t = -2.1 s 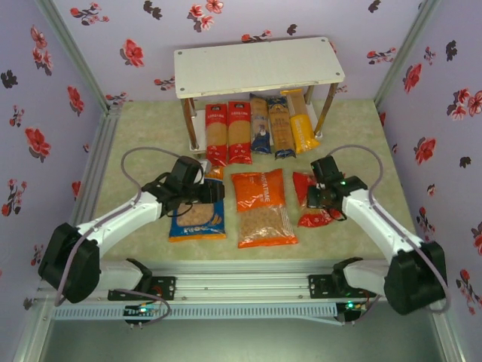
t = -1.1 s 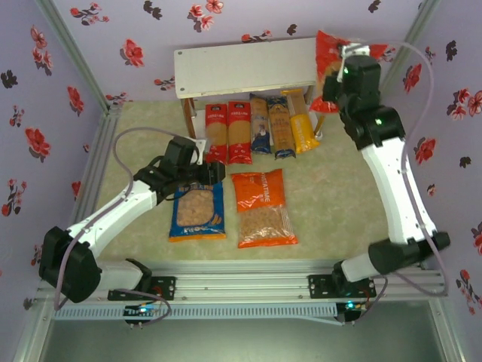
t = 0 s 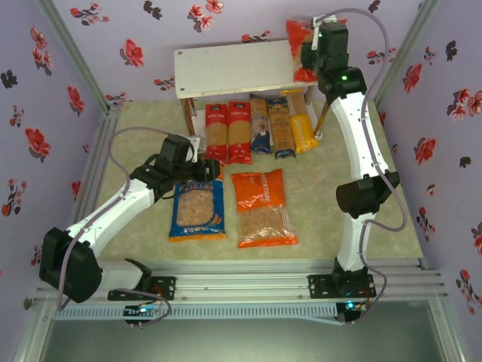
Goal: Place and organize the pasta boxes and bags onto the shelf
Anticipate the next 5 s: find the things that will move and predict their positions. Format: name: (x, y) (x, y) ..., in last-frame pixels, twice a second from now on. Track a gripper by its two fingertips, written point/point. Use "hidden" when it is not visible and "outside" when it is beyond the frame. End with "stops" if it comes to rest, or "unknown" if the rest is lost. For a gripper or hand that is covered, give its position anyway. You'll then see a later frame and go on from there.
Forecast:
blue pasta bag: (198, 205) (198, 205) (198, 205) (198, 205) (198, 205) (198, 205) (198, 205) (198, 204) (198, 203) (200, 200) (206, 196)
robot's left gripper: (205, 168)/(218, 167) (204, 167)/(218, 167) (202, 168)/(219, 168) (199, 168)/(215, 168) (191, 197)/(211, 196) (182, 209)/(204, 207) (183, 206)/(207, 204) (183, 206)/(207, 205) (186, 206)/(205, 206) (200, 202)/(200, 202) (203, 206)/(203, 206)
robot's right gripper: (309, 47)/(320, 46) (298, 56)/(323, 57) (296, 55)/(324, 59) (304, 37)/(333, 44) (298, 96)/(327, 98) (293, 139)/(321, 140) (295, 140)/(323, 141) (302, 142)/(331, 142) (303, 142)/(332, 142) (304, 142)/(333, 142) (307, 141)/(336, 142)

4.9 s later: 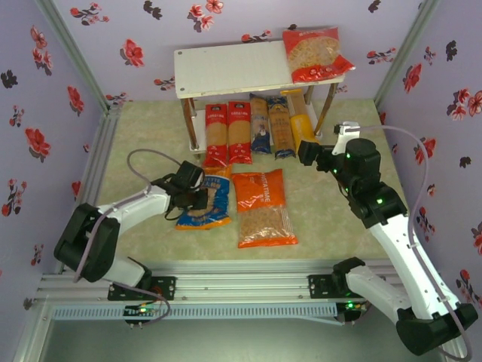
blue pasta bag: (205, 198) (208, 188) (212, 177) (207, 94) (206, 73) (206, 58) (206, 55) (209, 63) stops
robot's left gripper: (203, 202)/(204, 202) (202, 210)/(203, 210) (207, 180)/(207, 180) (200, 99)/(201, 99) (201, 73)/(202, 73) (198, 51)/(199, 52) (201, 51)/(202, 51) (196, 51)/(204, 51) (195, 51)/(212, 52) (198, 60)/(218, 63) (198, 60)/(221, 66)
robot's right gripper: (306, 141)/(336, 142) (307, 141)/(336, 143) (305, 147)/(334, 150) (297, 147)/(324, 150) (295, 148)/(322, 150) (291, 148)/(317, 151) (289, 147)/(315, 150) (289, 147)/(315, 150) (290, 147)/(317, 149) stops

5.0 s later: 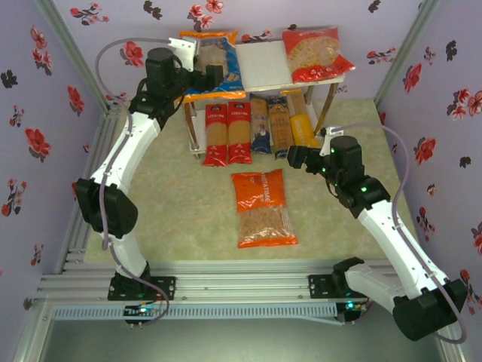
orange pasta bag: (263, 209) (263, 209) (263, 209) (263, 209) (263, 209) (263, 209) (263, 208) (262, 206) (263, 201) (273, 198) (281, 158)
robot's left gripper: (197, 60)/(220, 67) (191, 57)/(214, 63) (157, 84)/(183, 91) (178, 188)/(198, 190) (181, 196)/(201, 196) (183, 196)/(202, 196) stops
robot's right gripper: (294, 149)/(320, 151) (294, 150)/(321, 153) (292, 158)/(319, 160) (265, 197)/(292, 195) (255, 210)/(281, 209) (249, 206)/(275, 205) (249, 211)/(276, 209) (252, 211)/(266, 210) (256, 209)/(258, 208) (269, 204)/(272, 204) (286, 157)/(289, 156)

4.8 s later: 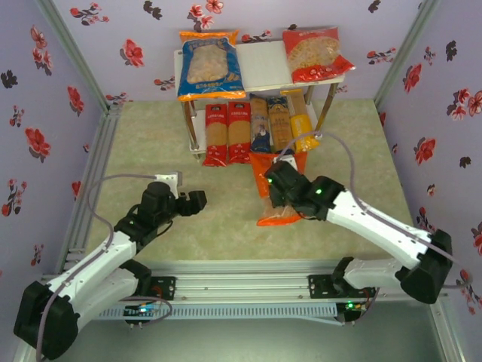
orange pasta bag: (279, 188) (282, 112) (279, 85) (275, 57) (275, 47) (273, 51) (269, 54) (267, 54) (265, 55) stops
robot's right gripper: (278, 189)/(281, 188) (284, 120)/(287, 119) (271, 53)/(274, 52) (265, 48)/(268, 47) (276, 44)/(279, 43) (272, 45)/(276, 45) (266, 43)/(280, 44) (298, 35)/(298, 36) (290, 58)/(291, 58) (284, 70)/(293, 70) (282, 61)/(291, 61)

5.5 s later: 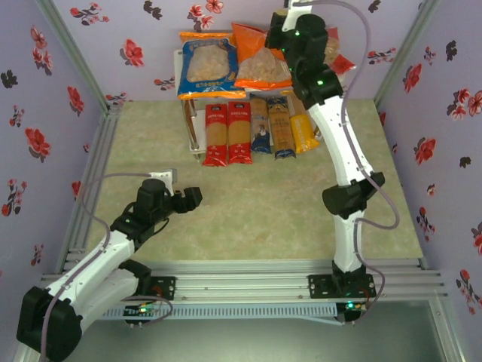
robot's left gripper: (180, 192)/(199, 190) (180, 193)/(198, 191) (179, 194)/(198, 191) (178, 194)/(198, 192) (177, 193)/(197, 191) (170, 192)/(191, 189) (150, 184)/(175, 178) (122, 173)/(149, 165) (128, 178)/(155, 173) (133, 173)/(161, 171) (133, 172)/(160, 171)
robot's right gripper: (278, 13)/(279, 13) (262, 34)/(262, 34) (260, 46)/(260, 46) (251, 48)/(266, 45) (237, 41)/(254, 37) (316, 83)/(340, 83) (344, 175)/(368, 182) (337, 184)/(362, 192) (339, 185)/(363, 194) (345, 179)/(371, 193) (346, 176)/(370, 189)

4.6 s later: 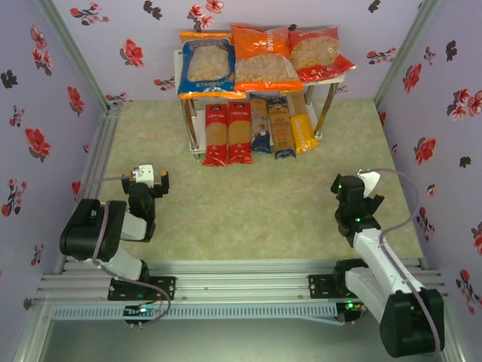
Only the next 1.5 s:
robot's right gripper: (347, 179)/(373, 193) (343, 175)/(368, 187) (333, 160)/(358, 168) (330, 162)/(356, 170)

